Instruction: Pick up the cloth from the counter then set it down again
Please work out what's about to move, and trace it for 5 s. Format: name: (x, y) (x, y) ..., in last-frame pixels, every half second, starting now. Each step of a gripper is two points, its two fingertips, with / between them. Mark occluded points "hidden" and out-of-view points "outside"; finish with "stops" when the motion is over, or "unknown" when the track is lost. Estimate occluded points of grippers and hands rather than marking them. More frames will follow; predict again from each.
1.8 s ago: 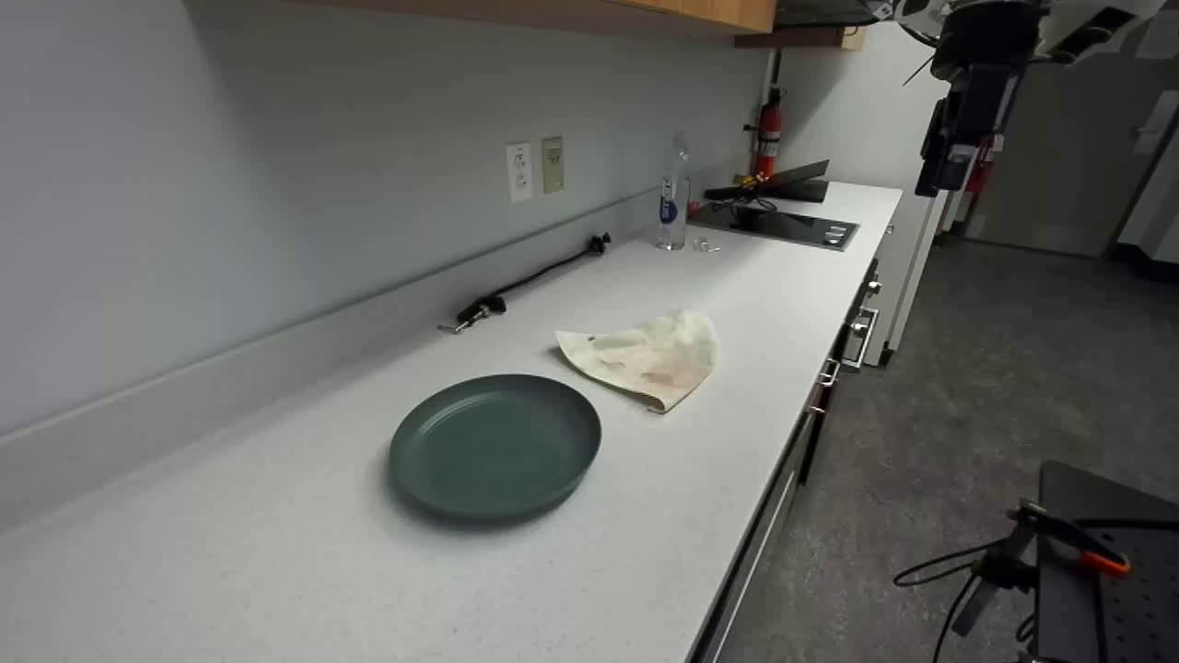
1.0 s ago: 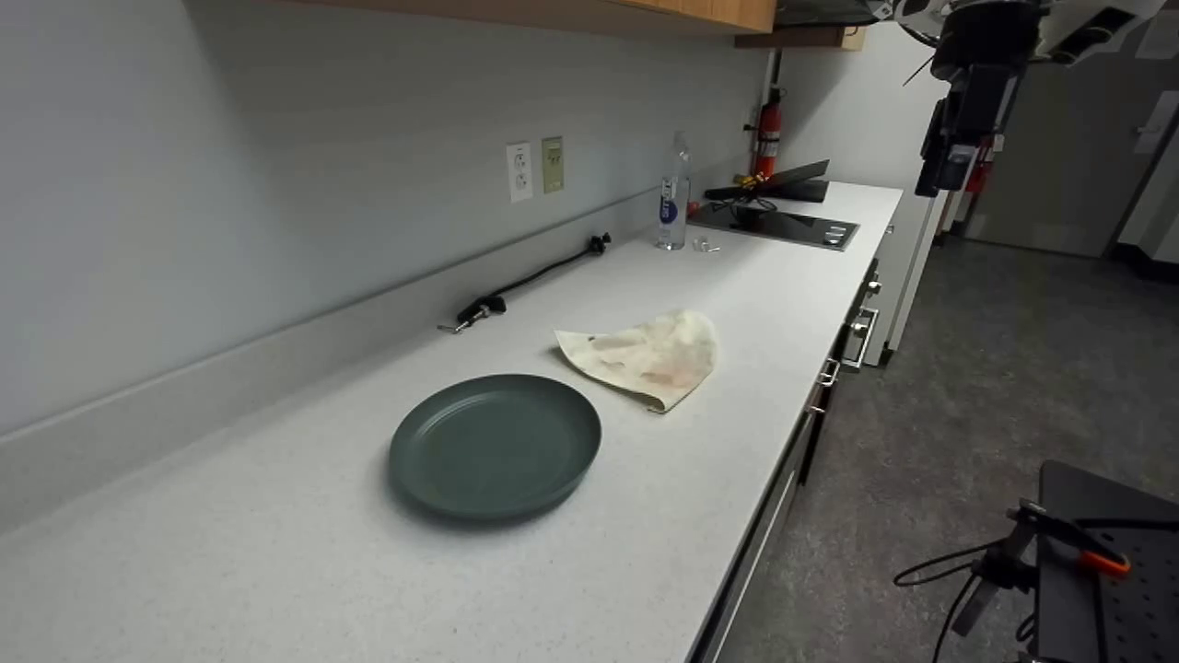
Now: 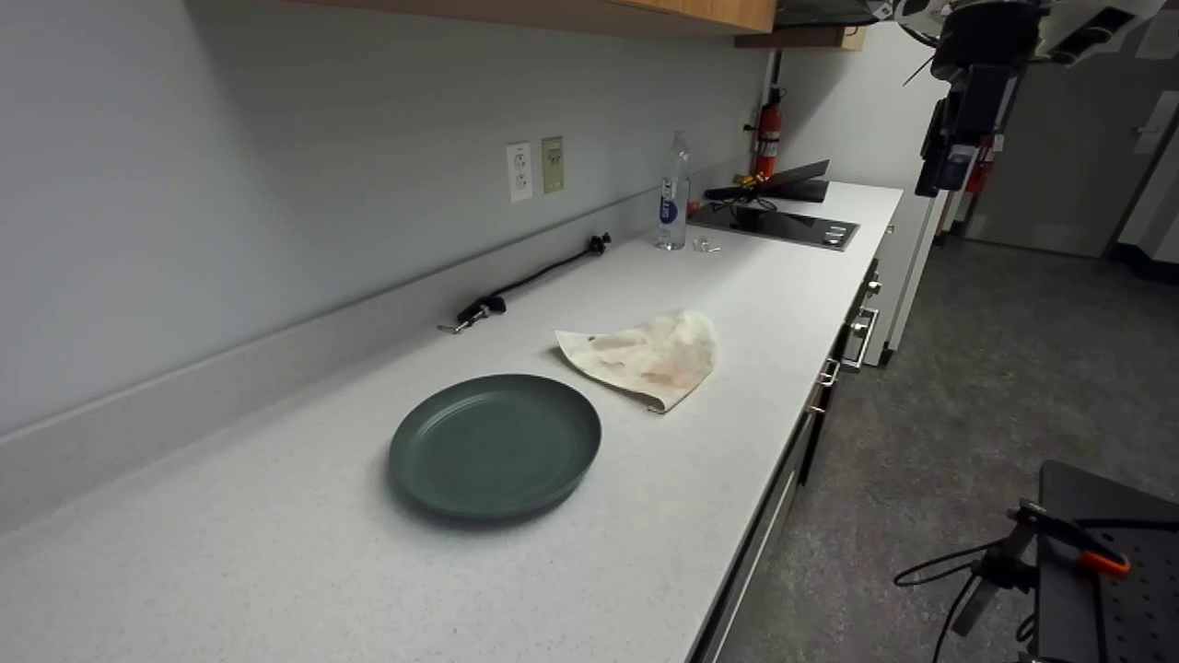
gripper: (928, 194)/(947, 190) (928, 194)/(947, 190) (928, 194)/(947, 190) (928, 194)/(947, 190) (928, 194)/(947, 190) (831, 173)/(836, 168) (810, 177)/(811, 174) (739, 200)/(726, 211) (680, 225)/(656, 239) (671, 230)/(646, 244) (641, 273)/(609, 285)

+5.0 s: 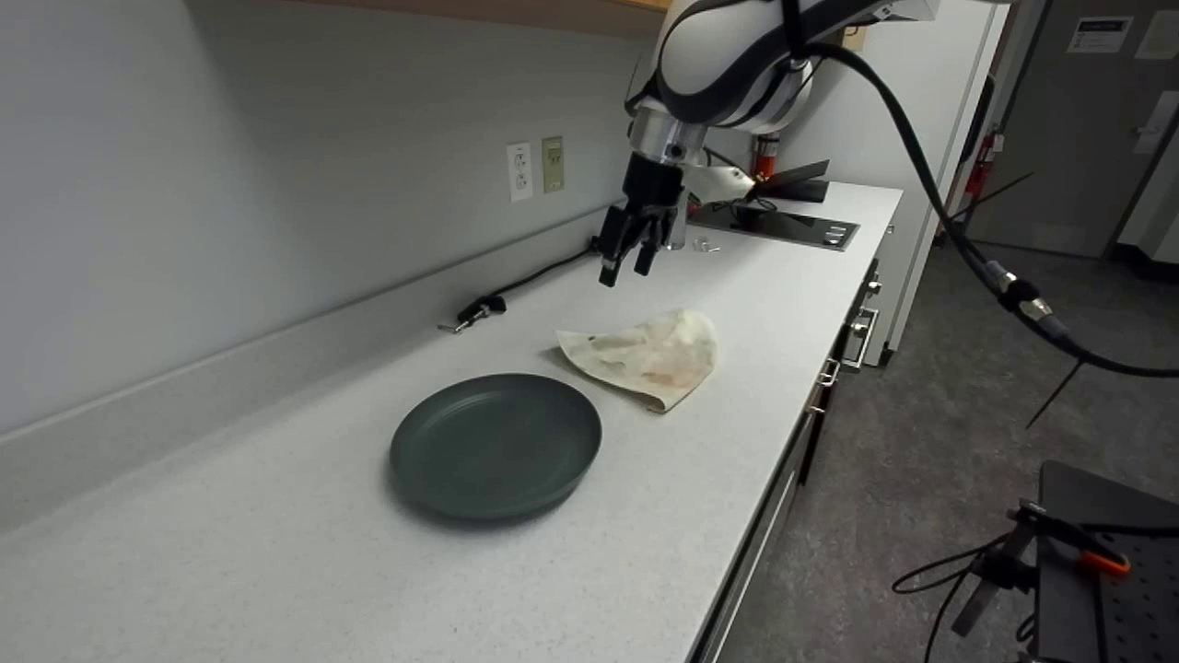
stained cream cloth: (650, 357) (650, 357) (650, 357) (650, 357) (649, 357) (644, 357) (617, 350) (539, 318) (455, 278) (503, 268) (525, 279)
gripper: (641, 273)/(609, 285) (612, 297)/(575, 307) (597, 315)/(556, 321) (593, 333)/(550, 336) (584, 345)/(546, 346) (564, 344)/(551, 343) (530, 320)/(529, 320) (476, 233)/(475, 233) (447, 132)/(446, 132) (478, 112)/(477, 112) (510, 112)/(509, 111)

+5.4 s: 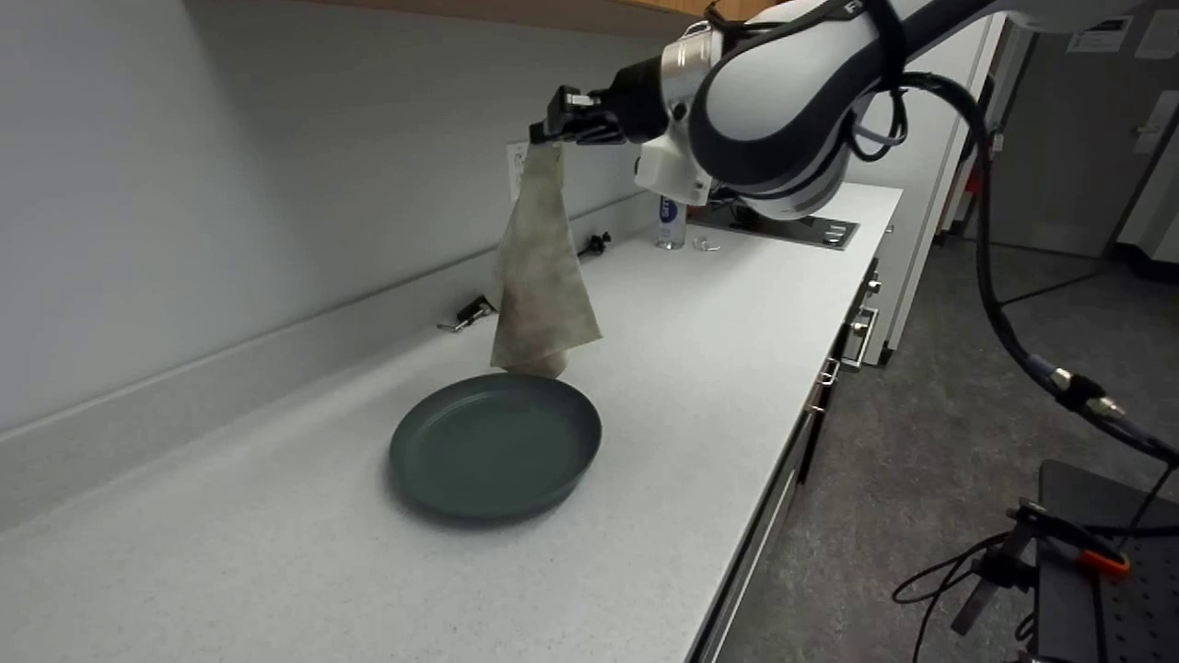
stained cream cloth: (542, 289) (599, 298) (613, 300) (627, 281) (635, 257) (644, 239) (693, 322) (719, 379) (722, 403) stops
gripper: (535, 138)/(534, 137) (601, 160)/(600, 160) (613, 163)/(613, 162) (625, 143)/(624, 143) (622, 90)/(621, 90) (641, 82)/(641, 82) (703, 155)/(702, 155) (710, 243)/(709, 243) (713, 305)/(712, 305) (739, 340)/(738, 341) (708, 332)/(707, 333)

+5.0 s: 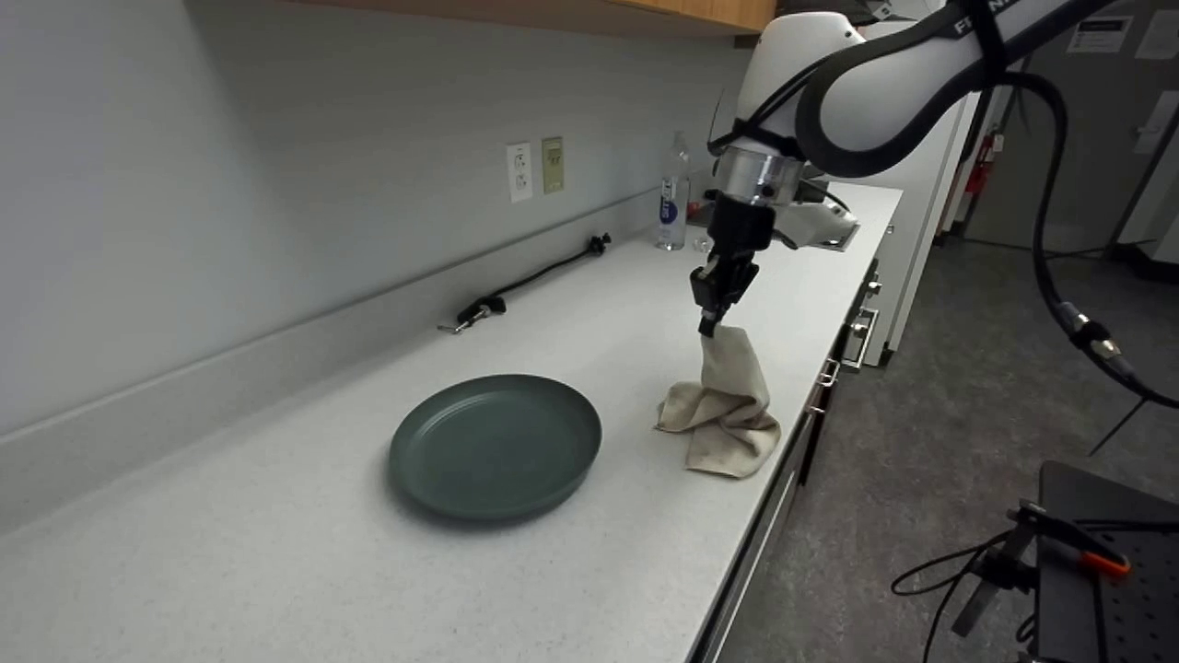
gripper: (708, 332)/(707, 333) (684, 360)/(683, 361) (698, 368)/(698, 368) (709, 365)/(709, 366) (712, 376)/(702, 379) (702, 338)/(671, 350) (711, 305)/(674, 319) (723, 322)/(708, 329) (736, 311)/(735, 311) (744, 271)/(732, 279) (753, 235)/(731, 256)

